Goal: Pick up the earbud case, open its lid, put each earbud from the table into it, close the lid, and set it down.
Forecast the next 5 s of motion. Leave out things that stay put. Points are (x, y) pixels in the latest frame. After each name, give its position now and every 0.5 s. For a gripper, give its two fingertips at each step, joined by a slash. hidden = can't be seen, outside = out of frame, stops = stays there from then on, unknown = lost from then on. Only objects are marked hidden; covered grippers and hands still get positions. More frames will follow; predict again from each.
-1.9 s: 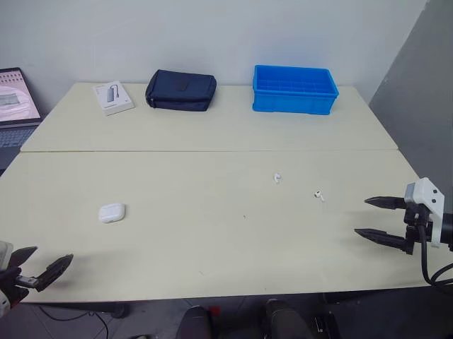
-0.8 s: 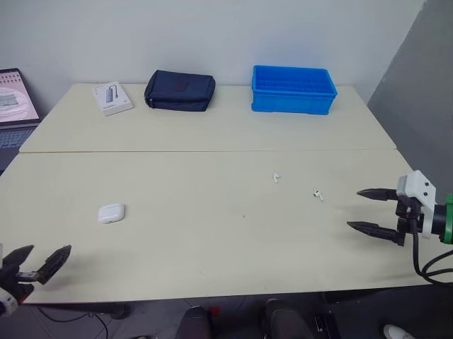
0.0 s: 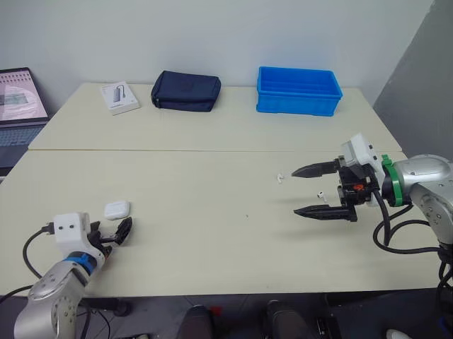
white earbud case: (117, 210) (119, 210) (171, 212) (226, 209) (250, 206) (252, 206) (264, 205) (271, 218) (275, 223) (266, 218) (256, 213)
left gripper: (99, 222)/(131, 218) (106, 210)/(137, 208) (162, 208)/(184, 217) (220, 198)/(232, 221) (247, 193)/(254, 223) (249, 193)/(257, 223) (239, 206)/(246, 240) (257, 210)/(263, 242) (266, 208)/(272, 240) (258, 209)/(264, 231) (251, 209)/(256, 222)
right gripper: (291, 174)/(293, 211) (272, 170)/(275, 208) (283, 177)/(281, 211) (272, 195)/(262, 218) (258, 207)/(246, 220) (256, 208)/(246, 218) (268, 205)/(260, 216) (276, 213)/(271, 230) (280, 215)/(276, 233) (285, 204)/(283, 228) (291, 192)/(290, 222)

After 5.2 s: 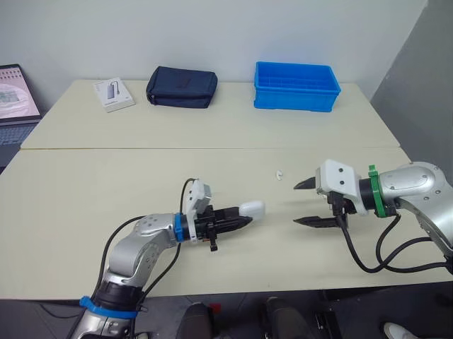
white earbud case: (252, 211) (254, 215) (255, 218) (242, 207) (223, 186) (220, 181) (216, 176) (216, 176) (216, 177) (216, 181) (214, 189)
white earbud: (279, 175) hidden hidden hidden (280, 175) (279, 175) (278, 175) hidden hidden hidden (323, 247)
left gripper: (248, 210)/(253, 219) (249, 213)/(254, 223) (250, 217)/(255, 228) (238, 209)/(244, 218) (220, 189)/(227, 196) (217, 185)/(224, 191) (214, 180)/(221, 186) (213, 179)/(220, 185) (213, 181)/(221, 187) (212, 185)/(220, 190) (210, 193)/(218, 198)
right gripper: (293, 188)/(293, 220) (269, 188)/(269, 221) (255, 184)/(254, 217) (274, 175)/(270, 207) (306, 170)/(295, 199) (310, 167)/(293, 191) (313, 164)/(290, 183) (306, 165)/(285, 179) (292, 169)/(279, 179) (286, 187)/(281, 194) (315, 244)/(318, 255)

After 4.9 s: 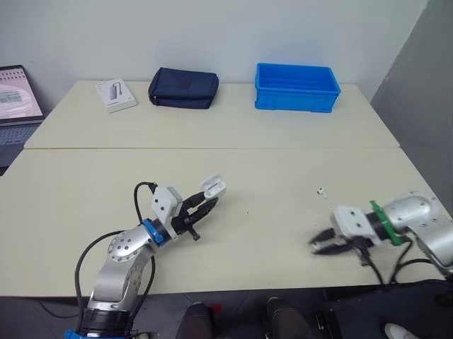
white earbud case: (214, 188) (214, 191) (216, 192) (218, 193) (219, 194) (219, 196) (221, 194) (225, 183) (227, 177) (230, 173) (231, 173)
white earbud: (316, 246) (349, 254) (349, 255) (350, 256) (350, 256) (350, 257) (333, 241) (262, 180) (229, 165) (227, 169) (228, 174)
left gripper: (210, 192)/(218, 198) (210, 196)/(218, 201) (212, 196)/(220, 202) (214, 197)/(222, 203) (216, 198)/(224, 204) (215, 199)/(223, 206) (217, 198)/(225, 203) (222, 187)/(230, 193) (226, 179)/(235, 186) stops
right gripper: (309, 242)/(312, 253) (338, 253)/(343, 262) (339, 250)/(343, 264) (341, 247)/(344, 265) (343, 244)/(344, 267) (345, 246)/(347, 267) (329, 236)/(330, 245) (262, 175)/(258, 183) (230, 160)/(224, 167) (228, 165)/(222, 171) (239, 167)/(228, 177)

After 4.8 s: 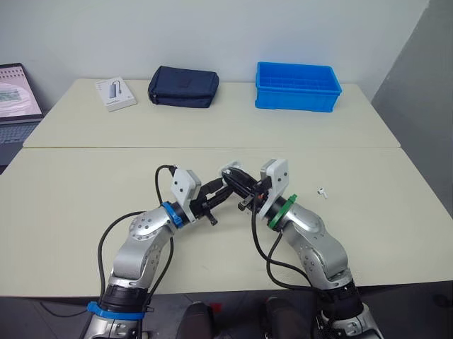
white earbud case: (231, 174) (231, 173) (228, 174) (226, 178) (227, 179) (228, 180) (227, 184) (225, 189) (226, 191) (227, 191) (229, 193)
white earbud: (228, 173) (229, 177) (225, 179) (223, 182) (224, 184) (225, 184) (224, 188) (223, 193) (223, 195) (225, 195) (226, 197)
white earbud: (321, 192) (323, 193) (321, 192) (321, 192) hidden hidden (327, 222) (344, 248) (350, 256) stops
left gripper: (228, 178)/(236, 185) (227, 177)/(236, 183) (224, 178)/(232, 184) (222, 182)/(230, 187) (223, 182)/(231, 188) (223, 183)/(232, 190) (222, 188)/(231, 194) (221, 193)/(230, 199) (222, 194)/(231, 201) (223, 195)/(232, 201) (225, 196)/(233, 202)
right gripper: (229, 168)/(222, 174) (253, 166)/(236, 182) (369, 209)/(353, 227) (389, 201)/(364, 225) (343, 177)/(320, 189) (327, 191)/(314, 200) (325, 218)/(322, 225) (335, 239)/(341, 255) (333, 238)/(346, 267) (346, 234)/(354, 269) (345, 239)/(350, 268)

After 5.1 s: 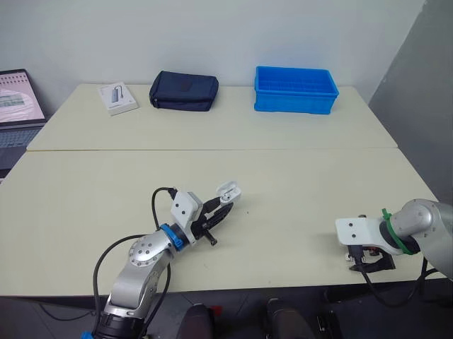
white earbud case: (229, 193) (229, 193) (230, 189) (232, 183) (232, 183) (233, 183) (241, 180) (240, 182) (239, 184) (238, 184) (240, 188)
white earbud: (226, 197) (226, 197) (227, 193) (230, 186) (230, 186) (231, 186) (237, 184) (236, 186) (235, 187) (235, 188) (237, 192)
white earbud: (350, 256) (348, 254) (265, 190) (237, 171) (239, 177) (239, 181) (247, 179) (246, 182) (244, 183) (243, 184) (246, 188)
left gripper: (225, 196)/(234, 203) (225, 196)/(234, 203) (226, 191)/(234, 198) (229, 186)/(237, 192) (229, 186)/(237, 192) (229, 186)/(237, 193) (236, 184)/(244, 191) (235, 186)/(243, 193) (234, 188)/(242, 194) (233, 189)/(241, 195) (236, 192)/(243, 199)
right gripper: (344, 240)/(349, 268) (343, 249)/(345, 258) (262, 185)/(260, 194) (236, 165)/(231, 172) (238, 171)/(233, 179) (240, 174)/(232, 190) (283, 169)/(273, 187) (254, 170)/(243, 192) (244, 169)/(232, 193) (244, 166)/(230, 192) (250, 165)/(235, 191)

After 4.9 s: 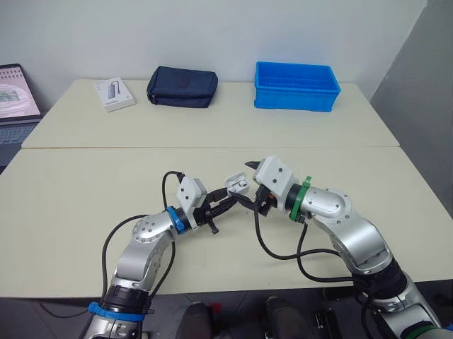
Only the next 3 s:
white earbud case: (237, 185) (254, 202) (270, 218) (277, 218) (276, 222) (269, 198) (254, 200)
white earbud: (234, 189) (250, 204) (265, 220) (271, 219) hidden hidden hidden
white earbud: (243, 184) (260, 202) (277, 220) (283, 220) hidden hidden hidden
left gripper: (233, 189)/(241, 196) (248, 204)/(255, 213) (264, 219)/(269, 231) (270, 217)/(275, 230) (269, 217)/(274, 229) (266, 198)/(270, 203) (241, 203)/(248, 212)
right gripper: (244, 164)/(229, 191) (271, 168)/(262, 189) (299, 172)/(294, 186) (280, 201)/(279, 203) (273, 206)/(272, 209) (292, 196)/(292, 198) (292, 211)/(292, 215)

